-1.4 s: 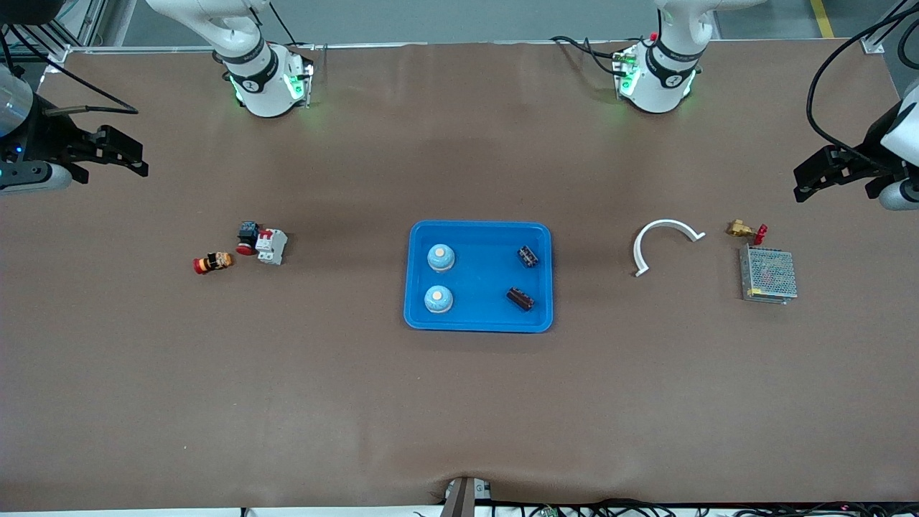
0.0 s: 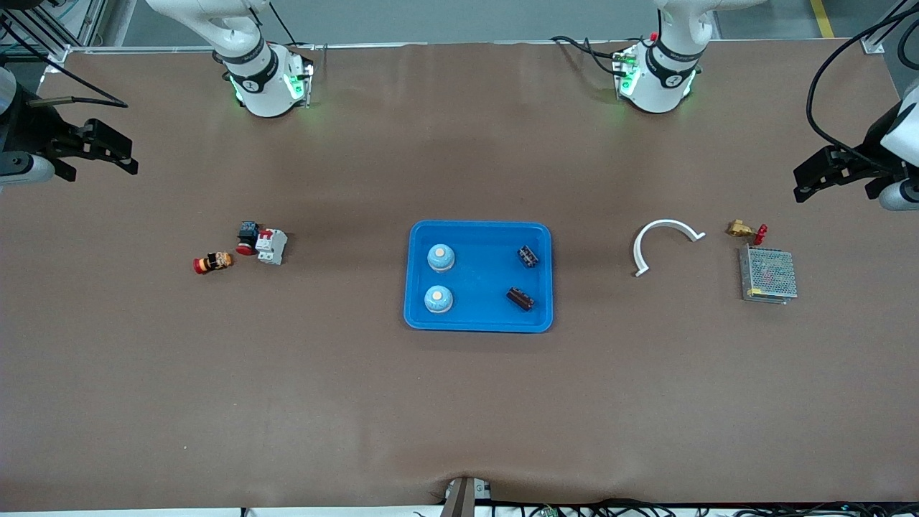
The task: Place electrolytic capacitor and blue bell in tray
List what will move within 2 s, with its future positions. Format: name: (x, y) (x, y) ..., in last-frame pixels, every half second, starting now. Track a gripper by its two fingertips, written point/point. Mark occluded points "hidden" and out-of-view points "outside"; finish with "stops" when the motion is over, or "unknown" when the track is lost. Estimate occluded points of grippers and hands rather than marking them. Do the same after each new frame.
robot's left gripper: (799, 197)/(865, 194) (799, 198)/(865, 194) (796, 198)/(861, 195) (778, 185)/(840, 183) (771, 173)/(833, 172)

